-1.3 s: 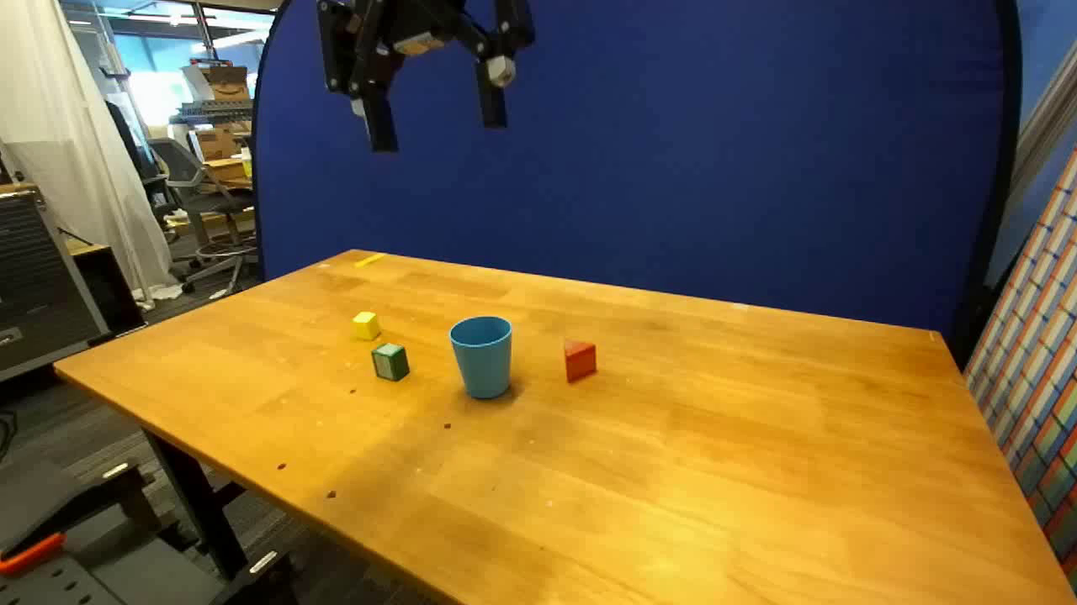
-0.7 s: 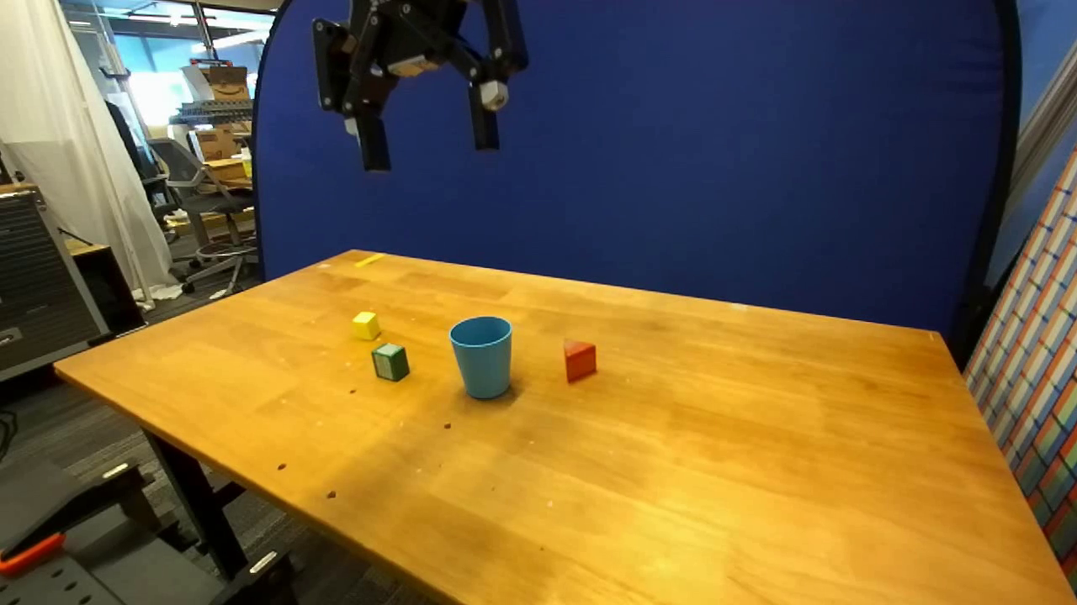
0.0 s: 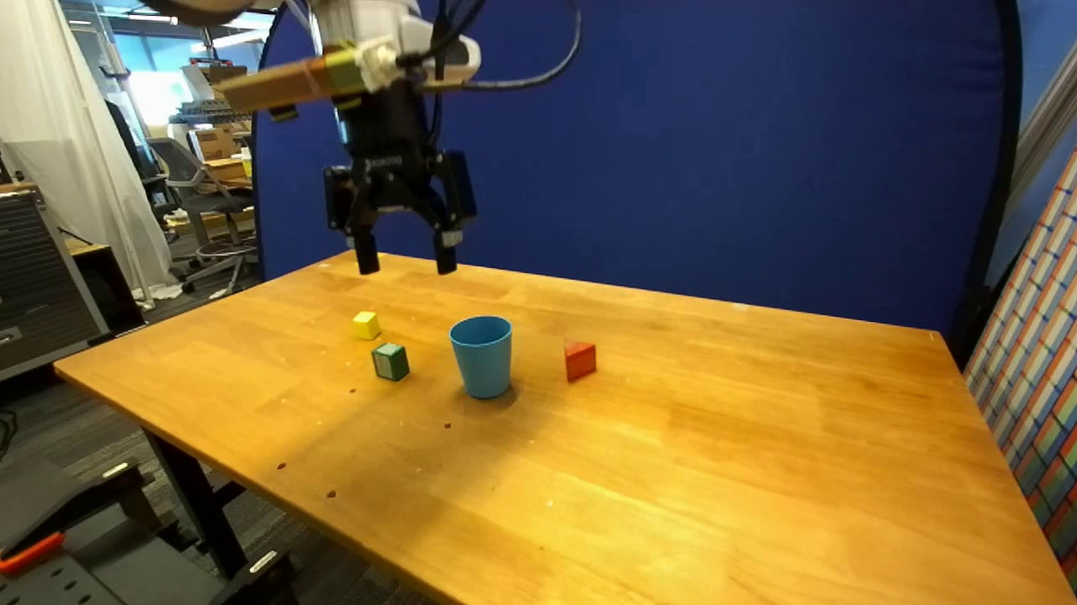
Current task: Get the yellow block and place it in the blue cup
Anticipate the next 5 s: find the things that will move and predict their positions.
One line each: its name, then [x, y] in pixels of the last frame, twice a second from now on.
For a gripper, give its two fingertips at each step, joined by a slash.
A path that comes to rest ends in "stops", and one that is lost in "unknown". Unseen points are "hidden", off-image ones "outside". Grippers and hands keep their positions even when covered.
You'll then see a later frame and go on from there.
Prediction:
yellow block: [365, 326] [365, 326] [365, 326] [365, 326] [365, 326] [365, 326] [360, 326] [369, 326] [446, 290] [501, 270] [495, 290]
gripper: [447, 275]/[374, 276] [399, 357]/[340, 348] [397, 354]/[342, 349] [390, 353]/[335, 352] [385, 347]/[330, 349] [382, 341]/[328, 346] [379, 337]/[336, 342] [374, 336]/[351, 340] [469, 305]/[450, 311] [541, 259]/[521, 266] [553, 297]/[532, 302]

